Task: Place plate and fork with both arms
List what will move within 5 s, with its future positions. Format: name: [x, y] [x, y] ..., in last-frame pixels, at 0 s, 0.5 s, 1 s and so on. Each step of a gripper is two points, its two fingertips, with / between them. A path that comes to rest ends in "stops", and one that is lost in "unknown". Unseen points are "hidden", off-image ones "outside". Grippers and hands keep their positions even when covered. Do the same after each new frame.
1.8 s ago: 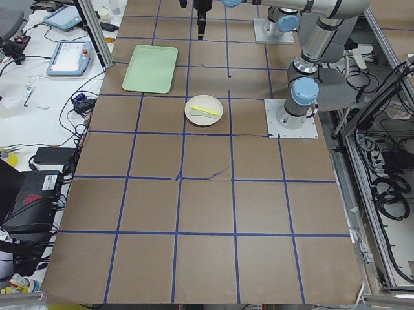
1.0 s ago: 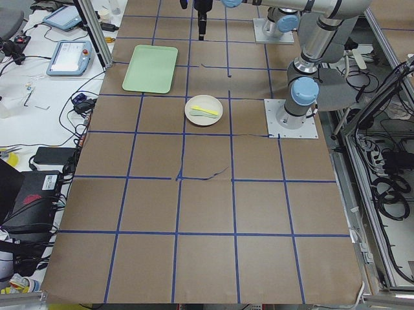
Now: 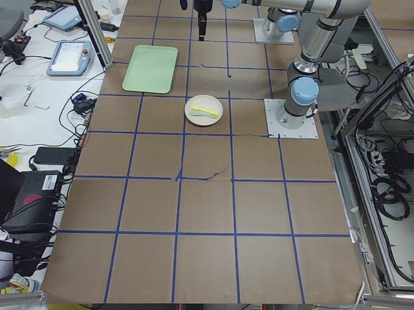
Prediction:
cream round plate: [204, 110] [204, 110] [204, 110] [204, 110] [203, 110] [202, 109] [200, 109] [195, 105] [173, 86] [155, 71] [152, 70]
yellow plastic fork: [204, 110] [204, 110] [204, 110] [204, 110] [204, 110] [202, 109] [201, 109] [196, 105] [174, 86] [156, 71] [153, 70]
pale green spoon: [203, 114] [203, 114] [203, 114] [203, 114] [203, 114] [201, 113] [200, 112] [195, 109] [173, 90] [155, 75] [152, 75]
right gripper: [201, 41]/[201, 38] [200, 42]/[200, 39] [200, 45]/[200, 41] [198, 70]/[198, 66] [196, 92]/[196, 88] [199, 103]/[199, 99] [201, 113]/[201, 110] [200, 119]/[200, 117] [178, 101]/[178, 98] [161, 86]/[161, 84] [160, 86]/[160, 83]

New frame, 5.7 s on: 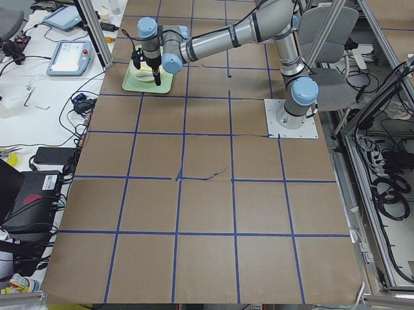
yellow plastic fork: [148, 69] [148, 69] [148, 69] [148, 69] [148, 69] [148, 69] [147, 66] [146, 60] [145, 55] [151, 55] [156, 55]
left gripper: outside outside outside [167, 33]/[167, 31] [161, 49]/[161, 46] [155, 64]/[155, 62] [152, 69]/[152, 66] [152, 63]/[152, 61] [152, 58]/[152, 56] [158, 51]/[158, 48] [165, 44]/[165, 41]
right gripper: [158, 85]/[158, 82] [183, 65]/[183, 62] [201, 51]/[201, 48] [205, 49]/[205, 46] stops

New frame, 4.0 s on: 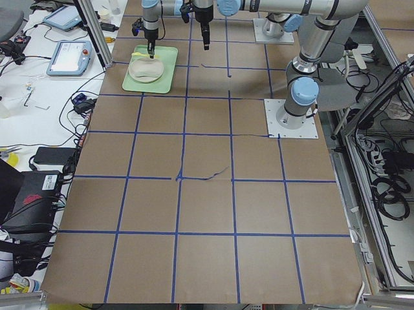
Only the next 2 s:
yellow plastic fork: [145, 55] [151, 55] [156, 55] stops
left gripper: [151, 58]/[151, 56] [158, 51]/[158, 49] [164, 44]/[164, 41] outside outside

